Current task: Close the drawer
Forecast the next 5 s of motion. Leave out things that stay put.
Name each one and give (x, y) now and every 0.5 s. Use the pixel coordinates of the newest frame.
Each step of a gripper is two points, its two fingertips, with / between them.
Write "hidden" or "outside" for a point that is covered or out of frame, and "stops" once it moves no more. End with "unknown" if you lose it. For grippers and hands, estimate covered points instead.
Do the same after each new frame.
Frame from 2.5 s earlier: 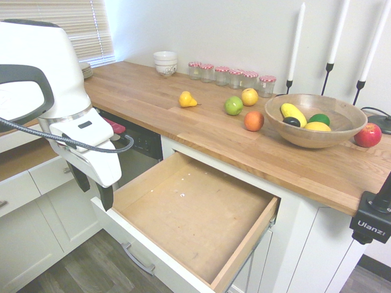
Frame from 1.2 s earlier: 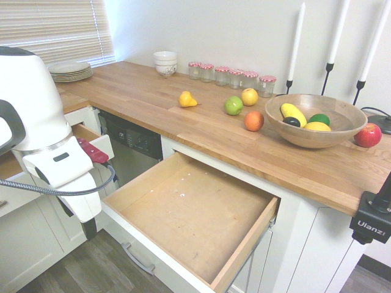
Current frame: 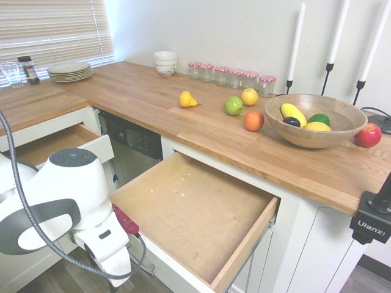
white wooden drawer with metal handle: (185, 222) (185, 222) (185, 222) (185, 222) (185, 222) (185, 222) (185, 222) (187, 221) (192, 218) (197, 214) (204, 210)
gripper: (116, 289)/(98, 267) outside/(97, 292) outside/(108, 289) outside/(114, 285) outside/(119, 286) (127, 292)/(121, 287) (124, 290)/(124, 289) (128, 284)/(128, 284) (139, 268)/(139, 268) (149, 251)/(149, 251) (160, 240)/(160, 240)

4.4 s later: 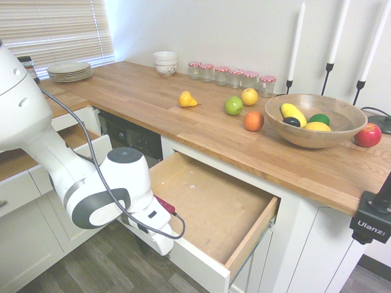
white wooden drawer with metal handle: (195, 215) (202, 211) (209, 205) (212, 202) (216, 198) (219, 194) (221, 192) stops
gripper: (147, 253)/(147, 253) (158, 242)/(158, 242) (170, 231)/(170, 231) (181, 225)/(181, 225) (189, 219)/(189, 219) (196, 212)/(196, 212) (202, 206)/(202, 206) (205, 206)/(205, 206) (205, 206)/(205, 206) (203, 201)/(203, 201) (195, 200)/(187, 195)

